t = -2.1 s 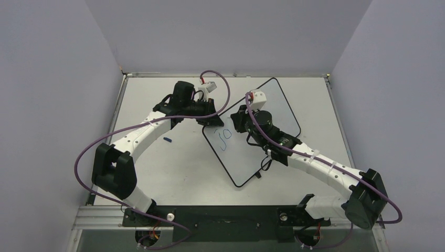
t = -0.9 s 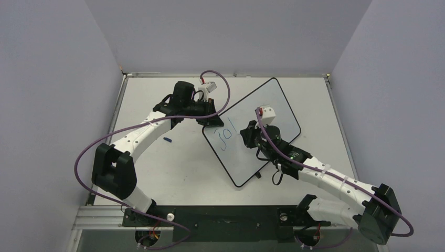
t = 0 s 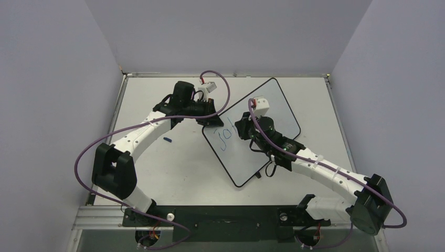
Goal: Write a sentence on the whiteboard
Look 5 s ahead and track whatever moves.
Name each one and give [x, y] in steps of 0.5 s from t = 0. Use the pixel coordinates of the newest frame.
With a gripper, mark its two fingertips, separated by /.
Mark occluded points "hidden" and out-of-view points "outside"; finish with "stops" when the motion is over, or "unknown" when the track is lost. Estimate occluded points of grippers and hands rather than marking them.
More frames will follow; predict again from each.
blue marker pen: [239, 126] [241, 124] [244, 127] [243, 133] [243, 133] [245, 131] [250, 127] [251, 123] [251, 118] [252, 114] [253, 114]
robot's right gripper: [237, 123]/[239, 122] [240, 120]/[242, 120] [242, 124]/[244, 124] [240, 131]/[242, 131] [240, 131]/[242, 130] [242, 128]/[244, 127] [248, 124]/[250, 123] [253, 118]/[255, 118] [247, 114]/[249, 114] [249, 109]/[251, 109] [250, 109]/[252, 109]

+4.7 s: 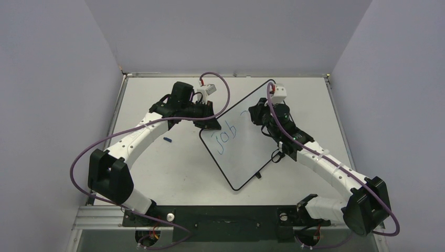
blue marker pen: [252, 111] [253, 116] [254, 121] [256, 120] [255, 114] [251, 107] [248, 108] [250, 109] [256, 108] [260, 109] [259, 113]
robot's right gripper: [250, 108]/[252, 108] [250, 111]/[252, 111] [252, 117]/[253, 117] [254, 119]/[256, 119] [253, 110]/[255, 110] [248, 103]/[250, 103] [245, 105]/[247, 105] [248, 105]/[250, 106] [256, 103]/[258, 103] [257, 105]/[259, 105] [255, 108]/[257, 108]

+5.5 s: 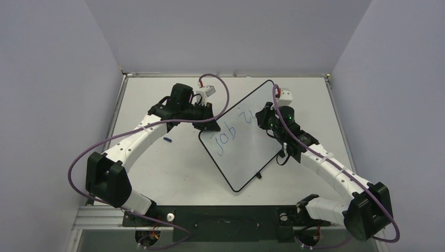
blue marker pen: [259, 117] [259, 117] [258, 110] [260, 107] [264, 110] [266, 114] [262, 123] [245, 146] [239, 155] [238, 159] [237, 159]
robot's right gripper: [257, 114]/[259, 114] [257, 115]/[259, 115] [255, 107]/[257, 107] [259, 102]/[261, 102] [261, 107]/[263, 108] [264, 112]/[266, 113] [263, 114]/[265, 114] [242, 143]/[244, 142] [232, 157]/[233, 156] [234, 158]/[236, 157] [236, 155]/[238, 154]

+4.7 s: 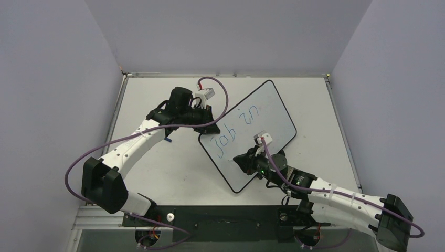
blue marker pen: [237, 161] [237, 158] [238, 156] [234, 157] [237, 160] [241, 162] [247, 154] stops
robot's right gripper: [235, 157]/[236, 156] [236, 154]/[238, 153] [235, 153]/[237, 152] [231, 154]/[232, 154] [232, 158]/[234, 157] [238, 159]/[240, 158] [245, 150]/[247, 150] [243, 147]/[245, 146] [240, 147]/[241, 146] [240, 150]/[241, 149] [243, 150]/[245, 150]

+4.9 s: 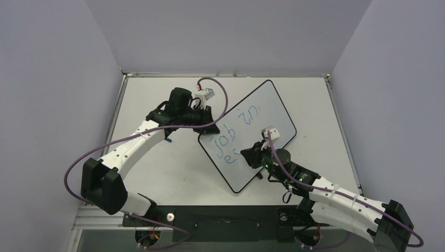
blue marker pen: [244, 153] [245, 150] [245, 148] [245, 149] [251, 152] [254, 147] stops
robot's right gripper: [242, 151]/[244, 150] [245, 148]/[246, 147] [242, 145]/[244, 144] [243, 146]/[245, 146] [248, 149]/[250, 148] [253, 146]/[255, 146] [252, 141]/[254, 141] [252, 139]/[254, 139] [250, 138]/[252, 138] [249, 139]/[251, 139] [250, 143]/[252, 143]

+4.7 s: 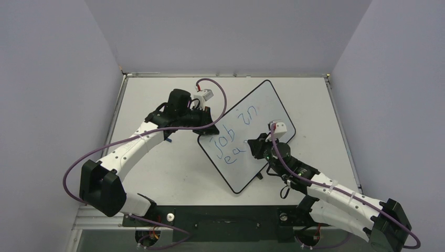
blue marker pen: [251, 143] [253, 146] [254, 144] [254, 139] [254, 134] [255, 137] [255, 140] [256, 143] [257, 144] [258, 145] [256, 142]
robot's right gripper: [249, 140]/[251, 140] [250, 144]/[252, 144] [253, 144]/[255, 144] [254, 138]/[256, 137] [252, 131]/[254, 131] [252, 133]/[254, 133] [254, 139]/[256, 139] stops

